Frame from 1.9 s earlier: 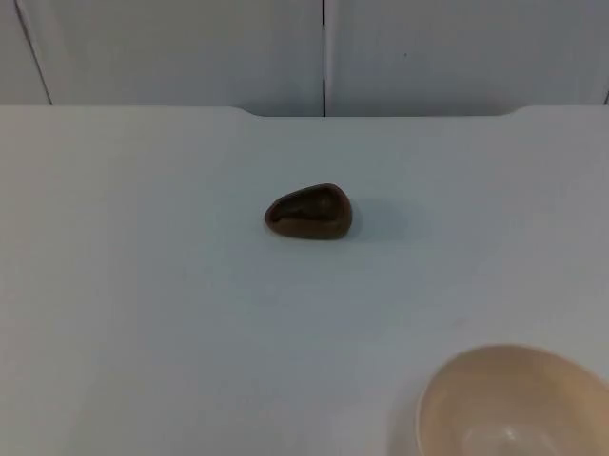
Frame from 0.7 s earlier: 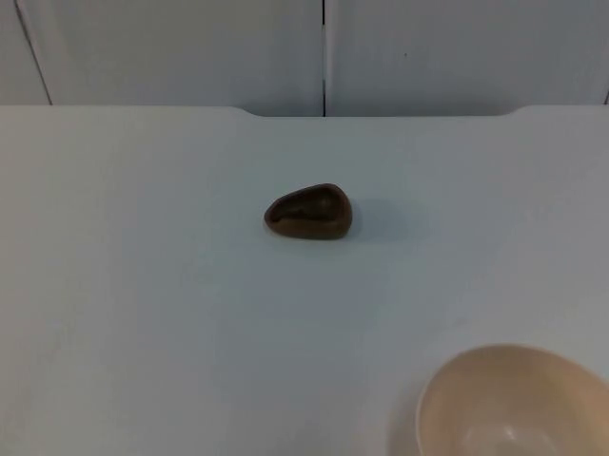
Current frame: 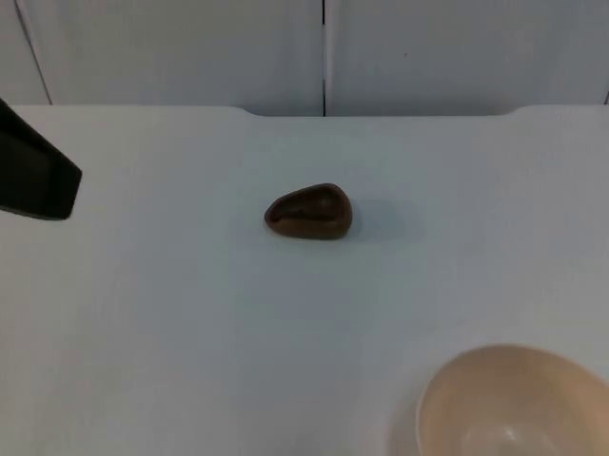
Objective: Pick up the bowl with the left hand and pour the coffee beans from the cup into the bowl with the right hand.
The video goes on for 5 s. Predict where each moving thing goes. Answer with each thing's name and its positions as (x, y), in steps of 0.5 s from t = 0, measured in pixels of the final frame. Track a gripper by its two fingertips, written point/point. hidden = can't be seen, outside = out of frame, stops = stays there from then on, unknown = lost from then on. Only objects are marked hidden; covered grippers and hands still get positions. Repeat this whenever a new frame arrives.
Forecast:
beige bowl: (525, 427) (525, 427) (525, 427) (525, 427) (525, 427) (525, 427) (525, 427) (523, 427) (506, 427) (475, 384) (424, 361)
robot's left gripper: outside/(34, 201) (96, 264)/(204, 279) (266, 341)/(387, 386) (295, 348)/(411, 379) (324, 378)/(439, 406) (347, 398)/(459, 425) (347, 411)/(457, 441) (351, 415)/(450, 441) (401, 429)/(406, 430) (395, 387)/(397, 387) (319, 313)/(321, 313)

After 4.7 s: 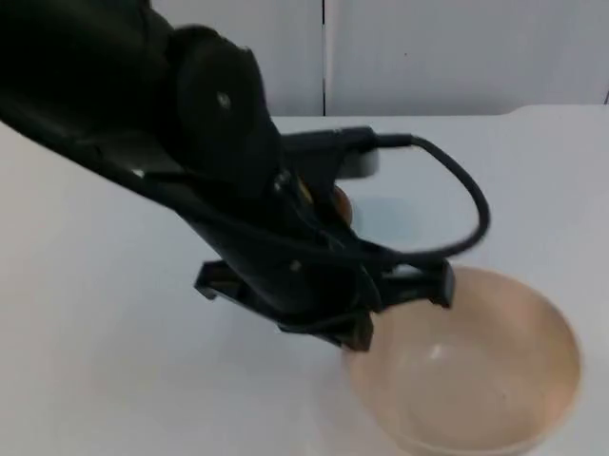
beige bowl: (462, 363) (405, 360) (348, 357) (303, 362) (293, 362) (293, 361) (296, 357) (299, 352) (299, 351) (297, 352) (293, 348)
robot's left gripper: (367, 344)/(369, 344) (314, 316)/(315, 316) (256, 323)/(258, 323) (213, 345)/(215, 345) (210, 336)/(211, 336) (210, 336)/(211, 336) (212, 333)/(213, 333) (218, 324)/(219, 324) (214, 330)/(216, 330) (211, 334)/(213, 334) (207, 332)/(208, 332)
robot's right gripper: outside outside outside outside outside outside outside outside outside outside (425, 86)/(513, 83)

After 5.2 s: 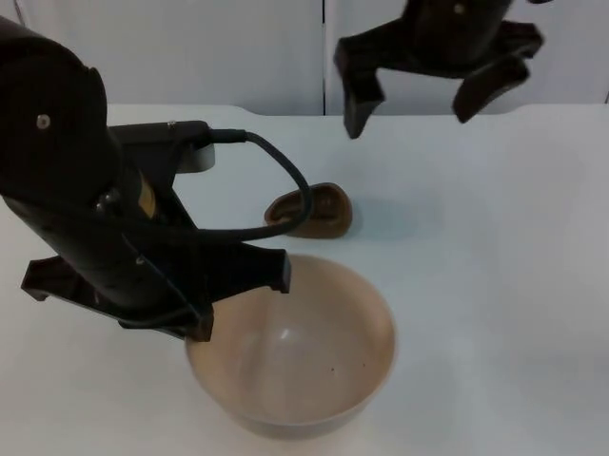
beige bowl: (290, 346) (290, 345) (290, 345) (290, 344) (289, 344) (289, 344) (289, 344) (289, 344) (289, 344) (289, 344) (295, 330)
brown wooden cup: (310, 212) (310, 212) (310, 212) (310, 212) (310, 212) (310, 212) (311, 212) (318, 204) (336, 163) (377, 107) (406, 41)
robot's right gripper: (364, 115)/(449, 107) (328, 146)/(399, 140) (323, 173)/(385, 166) (320, 186)/(379, 180) (330, 195)/(368, 191) (329, 195)/(367, 191) (327, 209)/(365, 206) (337, 207)/(350, 205) (342, 189)/(350, 188) (403, 99)/(412, 99) (437, 24)/(447, 22)

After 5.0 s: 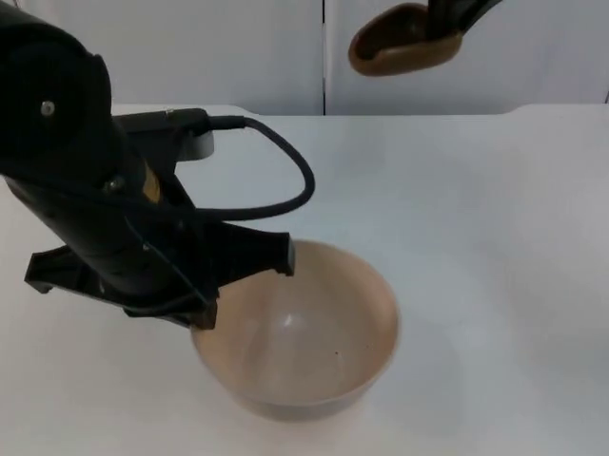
beige bowl: (295, 330) (383, 349) (386, 348) (389, 347) stops
brown wooden cup: (406, 41) (493, 72) (506, 100) (520, 127) (533, 155) (518, 127) (499, 83) (476, 66) (452, 57) (442, 46) (442, 51)
robot's left gripper: (207, 322)/(209, 321) (287, 323)/(288, 323) (306, 327)/(308, 327) stops
robot's right gripper: (437, 24)/(447, 22) (518, 49)/(529, 46) (588, 115)/(599, 112) (550, 124)/(561, 117) (557, 116)/(568, 107) (537, 82)/(547, 71) (508, 23)/(517, 7) outside outside outside outside

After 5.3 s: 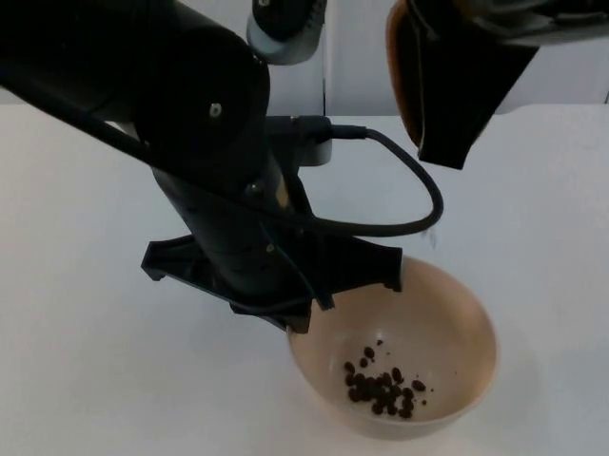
beige bowl: (393, 346) (394, 344) (382, 333) (361, 315) (341, 298) (306, 278) (285, 270) (285, 274) (285, 273) (284, 274) (281, 276)
brown wooden cup: (447, 66) (507, 66) (532, 73) (534, 83) (536, 94) (540, 177) (535, 247) (516, 301) (504, 329) (500, 333) (500, 334)
robot's left gripper: (305, 326)/(307, 326) (306, 326)/(307, 326) (307, 325)/(308, 325) (307, 325)/(308, 325) (264, 290)/(265, 290) (208, 240)/(209, 240) (211, 268)/(212, 268) (213, 267)/(214, 267) (213, 265)/(215, 265) (200, 264)/(229, 262) (176, 265)/(252, 261)
robot's right gripper: outside (541, 8)/outside (556, 34)/(568, 22) (548, 83)/(559, 75) (571, 72)/(582, 69) (581, 187)/(592, 186) (581, 237)/(592, 236) (552, 296)/(562, 295) (537, 336)/(547, 335) (531, 335)/(550, 334) (506, 328)/(566, 325)

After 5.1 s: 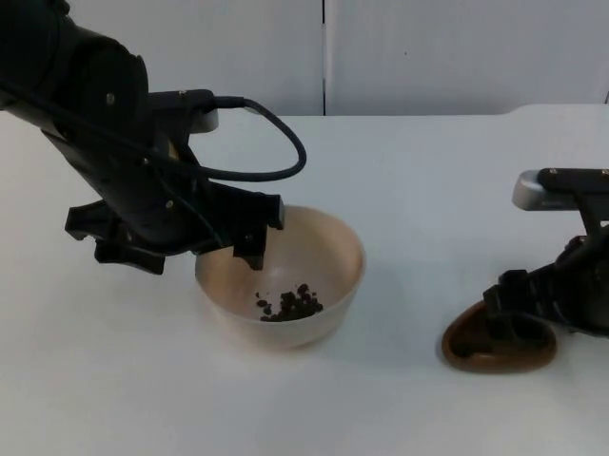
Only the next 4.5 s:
robot's left gripper: (176, 264)/(252, 261) (174, 190)/(254, 182) (140, 39)/(230, 22) outside outside outside outside outside outside outside
robot's right gripper: (506, 328)/(566, 325) (525, 228)/(590, 225) outside outside outside outside outside outside outside outside

